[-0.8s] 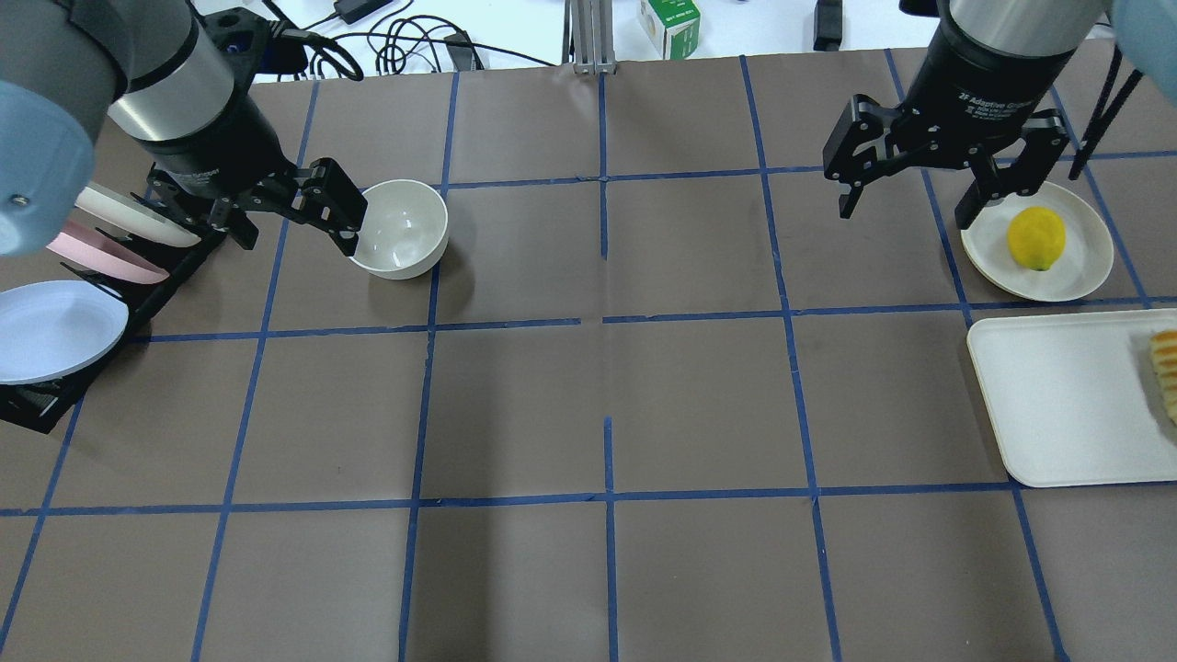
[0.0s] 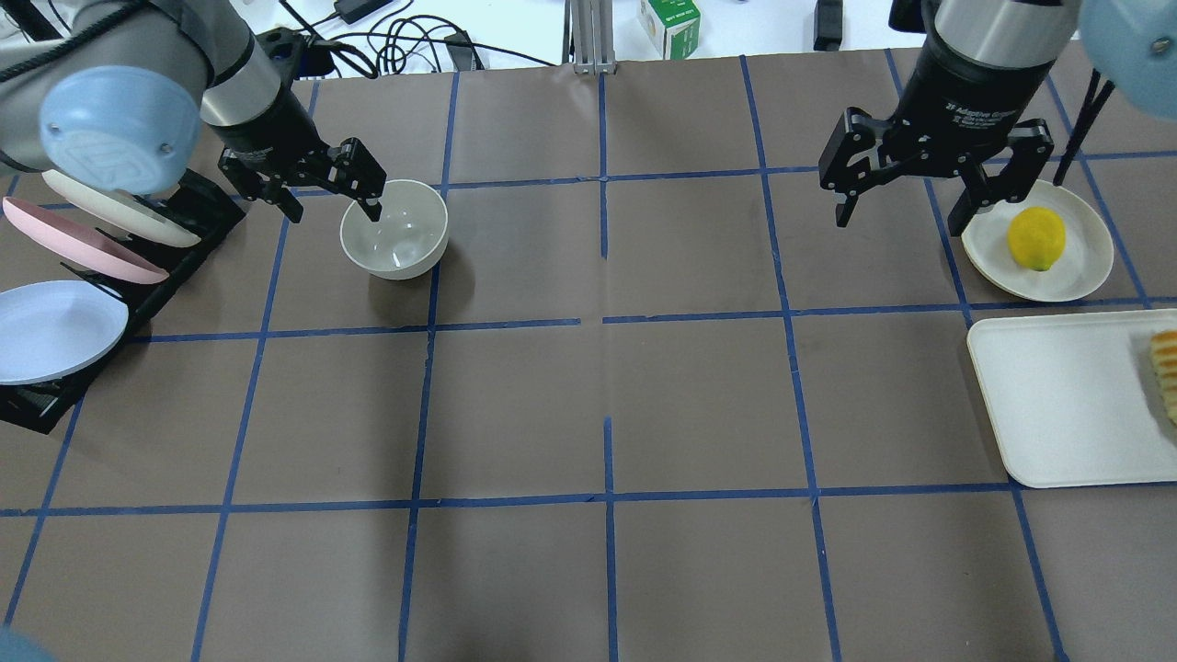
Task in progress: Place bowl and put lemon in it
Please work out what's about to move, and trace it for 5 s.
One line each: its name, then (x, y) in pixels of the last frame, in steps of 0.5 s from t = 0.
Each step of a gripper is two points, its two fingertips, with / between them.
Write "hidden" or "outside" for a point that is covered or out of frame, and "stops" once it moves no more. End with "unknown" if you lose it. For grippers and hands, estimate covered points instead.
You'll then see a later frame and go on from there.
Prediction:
white bowl: (395, 230) (395, 230) (395, 230) (397, 228) (481, 207) (522, 228) (556, 255) (591, 281) stops
yellow lemon: (1035, 237) (1035, 237) (1035, 237) (1035, 237) (1035, 237) (1017, 229) (996, 220) (976, 211) (811, 217) (672, 236) (609, 266)
robot's left gripper: (303, 217)/(375, 215) (312, 205)/(371, 202) (334, 229)/(384, 227) (357, 233)/(368, 232) (428, 223)/(428, 223) (539, 263)/(539, 263) (548, 294)/(548, 294) (520, 281)/(551, 274) (390, 230)/(462, 221) (276, 211)/(363, 214) (274, 211)/(363, 215)
robot's right gripper: (844, 220)/(948, 229) (947, 189)/(1038, 195) (1009, 189)/(1087, 190) (1003, 212)/(1073, 211) (1000, 233)/(1068, 227) (1011, 243)/(1058, 239) (1028, 241)/(1074, 239) (945, 210)/(997, 210) (768, 210)/(821, 213) (639, 235)/(687, 241) (581, 264)/(626, 268)

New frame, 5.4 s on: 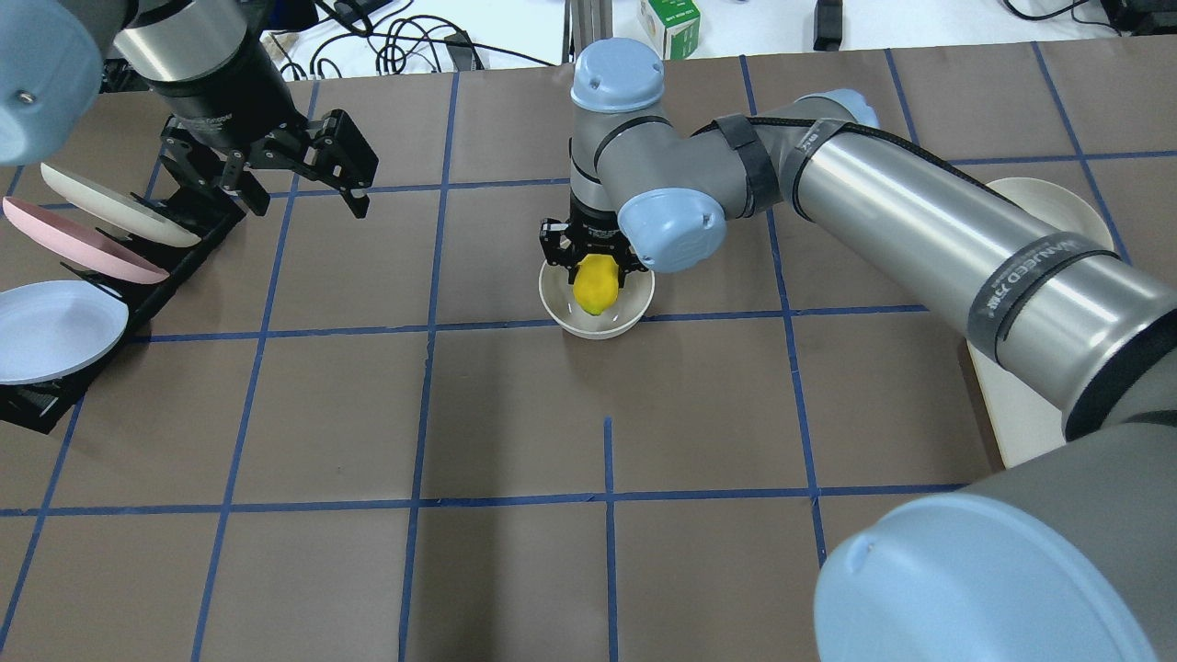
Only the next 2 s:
robot's right gripper: (576, 281)/(619, 284) (578, 292)/(619, 294) (571, 271)/(634, 275) (595, 242)/(668, 247) (708, 214)/(793, 229)

